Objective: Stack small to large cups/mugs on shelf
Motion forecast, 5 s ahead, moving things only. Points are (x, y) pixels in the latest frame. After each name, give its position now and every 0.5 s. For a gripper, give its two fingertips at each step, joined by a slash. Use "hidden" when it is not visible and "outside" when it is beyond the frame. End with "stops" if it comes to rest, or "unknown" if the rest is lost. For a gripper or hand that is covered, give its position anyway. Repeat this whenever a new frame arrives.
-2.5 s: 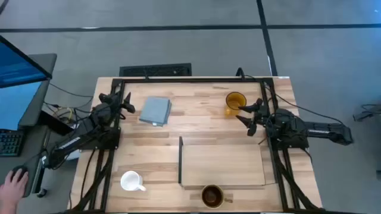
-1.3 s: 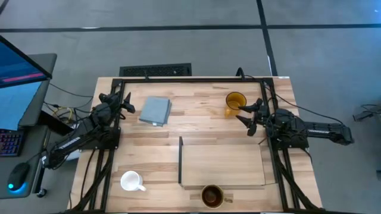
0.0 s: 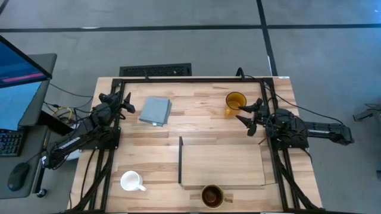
robot's left gripper: (124, 91)/(131, 93) (124, 91)/(131, 93) (124, 90)/(131, 93) (124, 91)/(131, 93) (127, 92)/(134, 94) (137, 93)/(140, 99) (142, 92)/(142, 99) (146, 114)/(144, 118) (150, 137)/(149, 141) (137, 159)/(136, 166) (134, 166)/(133, 174)
robot's right gripper: (235, 116)/(238, 107) (235, 116)/(238, 107) (235, 116)/(238, 107) (235, 116)/(238, 107) (235, 116)/(238, 107) (236, 113)/(239, 104) (241, 102)/(245, 94) (240, 101)/(245, 93) (239, 103)/(244, 95) stops

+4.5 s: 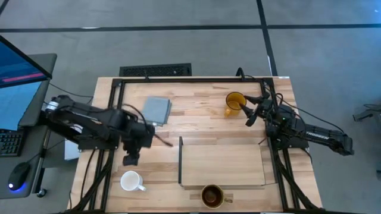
white mug: (132, 181) (132, 181) (132, 181) (132, 182) (132, 183) (132, 184) (134, 185) (141, 177) (151, 149) (167, 117) (179, 109)
robot's left gripper: (137, 159)/(136, 166) (134, 166)/(133, 174) (132, 169)/(132, 176) (129, 172)/(131, 179) (126, 176)/(129, 183) (123, 180)/(128, 185) (127, 179)/(128, 180) (135, 171)/(135, 171) (144, 145)/(144, 145) (158, 111)/(158, 111) (178, 99)/(178, 99)

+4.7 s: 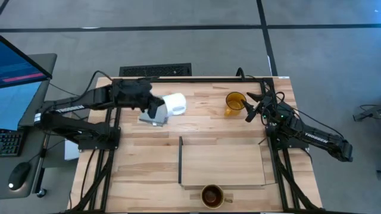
white mug: (174, 105) (183, 112) (191, 119) (198, 128) (198, 139) (197, 151) (197, 158) (197, 162) stops
robot's left gripper: (166, 101)/(166, 101) (188, 101)/(188, 101) (195, 109)/(195, 109) (193, 120)/(193, 120) (194, 132)/(194, 132) (193, 142)/(193, 142) (191, 148)/(191, 148) (192, 151)/(192, 151) stops

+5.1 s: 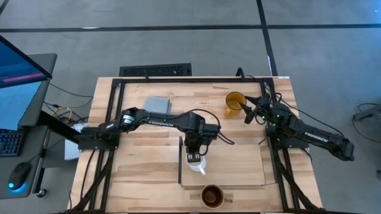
robot's left gripper: (192, 153)/(192, 154) (196, 152)/(196, 154) (196, 152)/(196, 154) (196, 150)/(196, 154) (193, 145)/(193, 149) (205, 125)/(205, 130) (205, 112)/(204, 119) (179, 102)/(180, 108) (157, 105)/(158, 110) (152, 98)/(154, 102) (152, 98)/(154, 102)
robot's right gripper: (239, 103)/(245, 96) (239, 103)/(245, 96) (239, 103)/(245, 96) (239, 103)/(245, 96) (239, 103)/(245, 96) (239, 103)/(245, 97) (239, 103)/(243, 96) (239, 103)/(244, 95) (241, 100)/(245, 95) (245, 91)/(252, 88) (239, 84)/(247, 80)

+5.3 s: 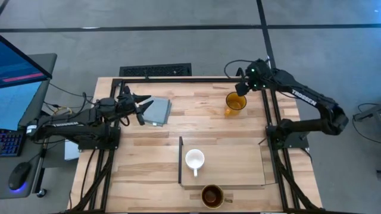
amber glass mug: (235, 103) (235, 103) (235, 103) (235, 103) (235, 104) (234, 104) (235, 104) (235, 104) (235, 114) (232, 132) (226, 147)
robot's right gripper: (240, 87)/(248, 84) (235, 97)/(243, 93) (233, 100)/(241, 96) (235, 94)/(243, 90) (237, 100)/(244, 96) (237, 100)/(240, 98) (239, 97)/(239, 97) (239, 98)/(239, 98) (236, 104)/(237, 103) (231, 123)/(231, 122) (223, 138)/(223, 137)

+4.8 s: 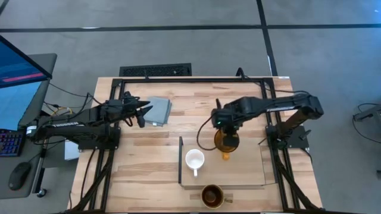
amber glass mug: (227, 142) (224, 153) (223, 158) (224, 161) stops
robot's right gripper: (225, 132)/(225, 131) (222, 143)/(222, 142) (221, 147)/(221, 146) (223, 152)/(223, 150) (222, 153)/(222, 152) (223, 154)/(223, 153) (224, 153)/(224, 152) stops

